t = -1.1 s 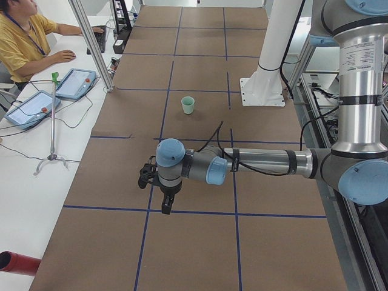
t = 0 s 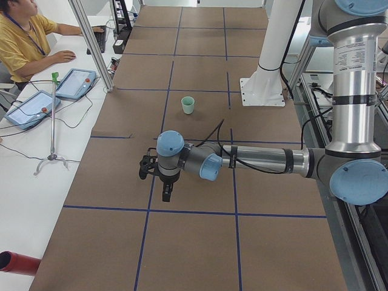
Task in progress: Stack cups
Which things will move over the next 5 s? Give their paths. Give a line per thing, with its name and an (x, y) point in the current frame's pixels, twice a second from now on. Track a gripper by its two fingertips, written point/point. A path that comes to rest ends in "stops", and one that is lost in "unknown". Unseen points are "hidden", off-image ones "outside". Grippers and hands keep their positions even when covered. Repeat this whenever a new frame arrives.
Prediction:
light green cup: hidden hidden hidden (186, 160) (186, 160) (186, 160) (183, 151) (178, 136) (173, 119) (171, 99) (177, 100)
gripper: (166, 201)/(167, 193) (170, 190)/(171, 183) (174, 179)/(175, 172) (178, 171)/(179, 164) (181, 169)/(181, 163) (184, 168)/(184, 162) (183, 158)/(183, 153) (178, 144)/(178, 139) (173, 126)/(174, 123) (172, 102)/(172, 99) (177, 102)/(177, 99)

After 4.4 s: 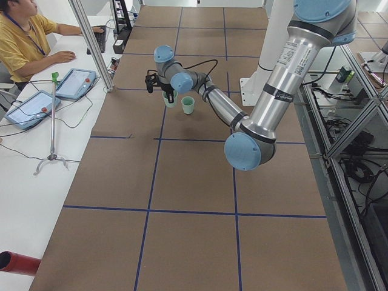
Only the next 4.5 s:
light green cup: (170, 99) (176, 100) (182, 102) (188, 103) stops
gripper: (171, 102)/(171, 99) (176, 102)/(176, 99) (182, 102)/(182, 99) (187, 102)/(187, 99) (184, 106)/(184, 101) (179, 143)/(179, 137) (172, 194)/(174, 187) (173, 210)/(175, 202) (176, 217)/(178, 209) (178, 224)/(180, 215)

